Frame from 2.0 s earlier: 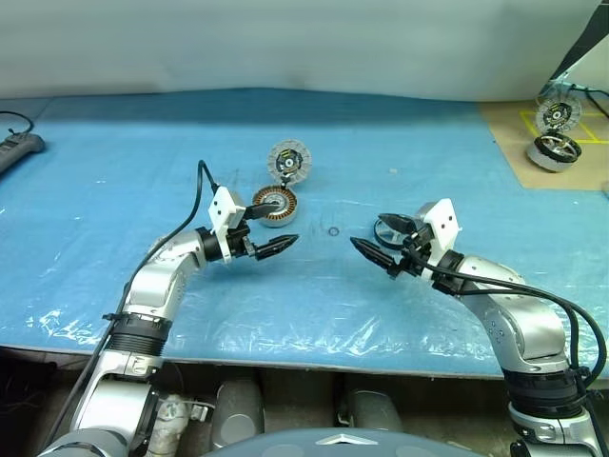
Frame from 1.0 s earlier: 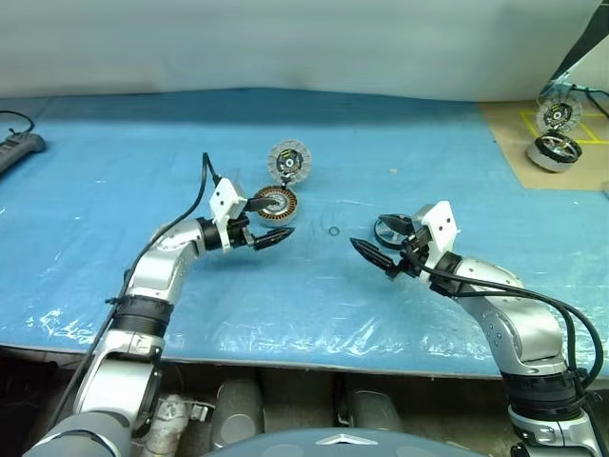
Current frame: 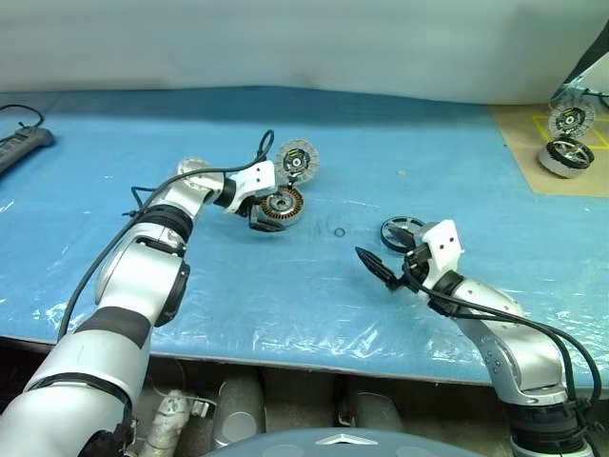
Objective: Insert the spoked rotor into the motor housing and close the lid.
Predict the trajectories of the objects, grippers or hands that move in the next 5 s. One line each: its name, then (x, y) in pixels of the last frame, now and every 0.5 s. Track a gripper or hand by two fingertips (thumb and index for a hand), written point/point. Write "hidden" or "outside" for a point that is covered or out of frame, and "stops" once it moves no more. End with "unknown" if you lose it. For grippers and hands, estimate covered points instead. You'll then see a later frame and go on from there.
motor housing with copper coils: (281, 207) (283, 208) (279, 208) (287, 223) (290, 252) stops
round silver lid with circuit board: (297, 161) (297, 162) (293, 163) (300, 175) (298, 201) (291, 199) stops
small metal ring washer: (340, 232) (340, 232) (338, 233) (343, 236) (339, 236) (337, 235) (335, 233) (336, 232) (330, 233) (308, 239) (285, 244)
left gripper: (279, 192)/(285, 228) (285, 198)/(287, 233) (280, 207)/(280, 228) (290, 219)/(291, 239) (292, 248)/(296, 270) (286, 245)/(292, 277) (270, 236)/(274, 270) (264, 250)/(274, 282) (263, 251)/(274, 282) (258, 252)/(270, 283) (254, 254)/(265, 284)
right gripper: (387, 227)/(355, 248) (392, 234)/(359, 252) (395, 234)/(361, 252) (393, 234)/(359, 253) (390, 238)/(356, 257) (378, 233)/(344, 252) (353, 224)/(327, 248) (339, 225)/(317, 248) (330, 227)/(316, 241) (308, 232)/(299, 243) (286, 237)/(283, 245)
human hand: outside outside outside outside outside outside outside outside (601, 297)/(590, 284) (589, 299)/(578, 291) (577, 302)/(565, 297)

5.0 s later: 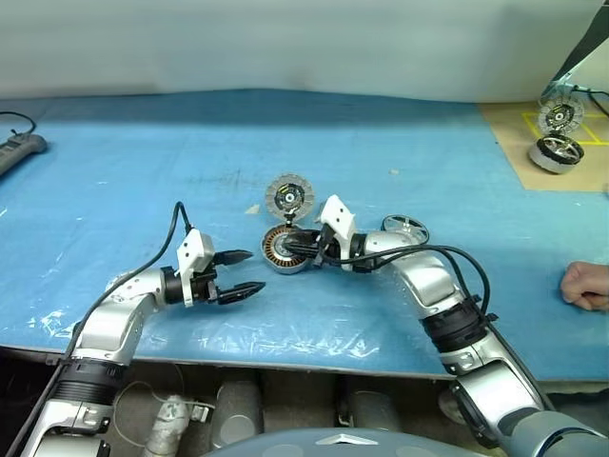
left gripper: (254, 254)/(265, 284) (251, 252)/(265, 282) (252, 251)/(266, 281) (254, 251)/(267, 280) (255, 250)/(267, 280) (255, 250)/(267, 279) (254, 252)/(267, 280) (259, 252)/(272, 281) (270, 249)/(281, 280) (272, 254)/(285, 284) (272, 255)/(284, 287)
right gripper: (286, 237)/(283, 245) (285, 239)/(282, 248) (284, 237)/(280, 249) (284, 235)/(278, 251) (284, 216)/(277, 235) (281, 225)/(277, 229) (284, 234)/(281, 237) (312, 221)/(308, 228) (409, 209)/(397, 228) (405, 202)/(401, 226) (397, 215)/(400, 240)
human hand: (577, 302)/(565, 297) (589, 307)/(578, 305) outside outside outside outside outside outside outside outside outside

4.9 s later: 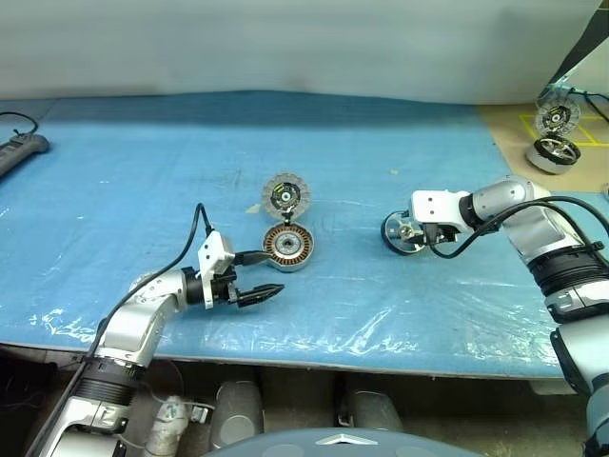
round silver lid with circuit board: (285, 196) (284, 196) (291, 195) (294, 196) (293, 196) (293, 196) (293, 196) (297, 196) (318, 205) (328, 210) (322, 211)
spoked rotor with black rim: (404, 233) (381, 232) (315, 227) (294, 234) (287, 241) stops
left gripper: (272, 255)/(285, 287) (269, 257)/(281, 287) (257, 252)/(269, 281) (251, 251)/(263, 280) (256, 253)/(268, 282) (256, 244)/(269, 272) (252, 210)/(268, 229) (269, 173)/(279, 179) (301, 176)/(305, 177) (297, 169)/(302, 171) (263, 206)/(267, 209)
right gripper: (401, 214)/(404, 240) (384, 220)/(382, 239) (321, 218)/(316, 234) (299, 225)/(295, 241) (293, 228)/(288, 253) (280, 220)/(274, 235) (276, 232)/(272, 238) (303, 239)/(299, 243) (340, 248)/(336, 252) (368, 236)/(364, 238) (343, 214)/(339, 219)

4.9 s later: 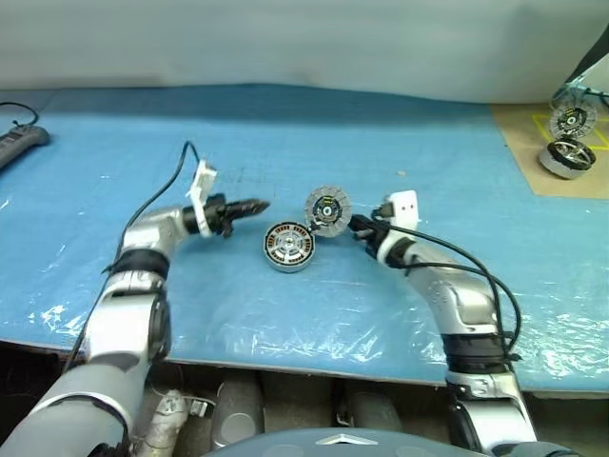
motor housing with copper coils: (289, 247) (282, 248) (280, 248) stops
round silver lid with circuit board: (328, 210) (299, 213) (291, 223) (282, 233) (276, 241) stops
left gripper: (265, 201)/(270, 204) (252, 227)/(256, 230) (250, 223)/(254, 226) (248, 219)/(252, 222) (247, 214)/(251, 217) (241, 217)/(245, 219) (234, 219)/(238, 222) stops
right gripper: (351, 216)/(347, 222) (310, 205)/(305, 208) (301, 201)/(292, 211) (291, 197)/(278, 214) (282, 201)/(265, 225) (279, 211)/(265, 239) (276, 221)/(265, 252) stops

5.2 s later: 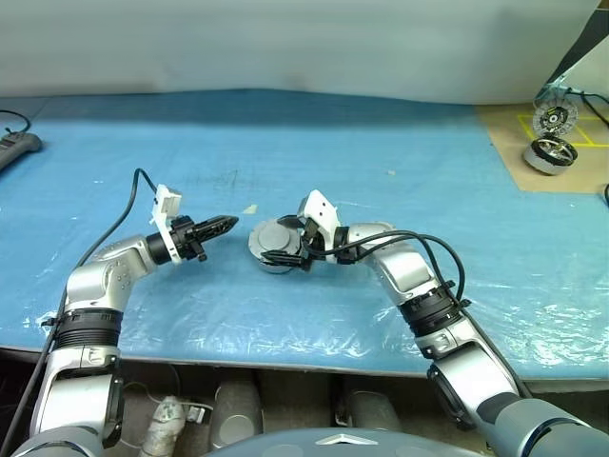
motor housing with copper coils: (275, 248) (276, 249) (276, 249) (276, 249) (278, 250) (280, 251) (283, 251) (287, 255) (290, 259) (295, 261) (304, 259)
round silver lid with circuit board: (274, 242) (275, 243) (276, 245) (275, 244) (279, 246) (280, 246) (283, 247) (287, 250) (290, 254) (295, 256) (304, 253)
left gripper: (235, 217)/(239, 220) (234, 216)/(238, 219) (237, 216)/(241, 219) (239, 216)/(243, 219) (240, 216)/(244, 219) (246, 221)/(250, 224) (253, 227)/(257, 230) (260, 239)/(263, 243) (266, 252)/(269, 256) (271, 259)/(274, 263) (284, 259)/(286, 263)
right gripper: (277, 221)/(261, 253) (276, 222)/(263, 252) (277, 224)/(264, 251) (275, 223)/(262, 252) (280, 226)/(268, 254) (280, 226)/(268, 257) (282, 227)/(270, 257) (286, 230)/(274, 261) (289, 234)/(278, 264) (290, 236)/(278, 267) (299, 228)/(285, 260)

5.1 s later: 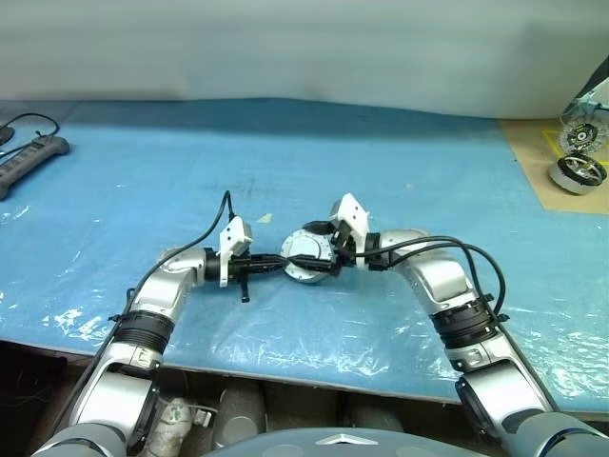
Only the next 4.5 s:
motor housing with copper coils: (306, 258) (322, 249) (318, 247) (314, 245) (314, 246) (315, 251) (316, 255) stops
round silver lid with circuit board: (306, 252) (322, 245) (317, 242) (314, 239) (314, 241) (315, 246) (316, 250) stops
left gripper: (286, 259)/(289, 263) (284, 271)/(286, 275) (273, 257)/(276, 261) (268, 255)/(271, 259) (271, 255)/(273, 259) (289, 250)/(292, 254) (298, 251)/(301, 255) stops
right gripper: (302, 227)/(287, 258) (344, 224)/(327, 230) (318, 221)/(303, 251) (311, 221)/(297, 255) (316, 223)/(303, 253) (316, 228)/(306, 256) (317, 232)/(306, 261) (318, 233)/(307, 262) (327, 229)/(316, 249) (342, 223)/(331, 227)

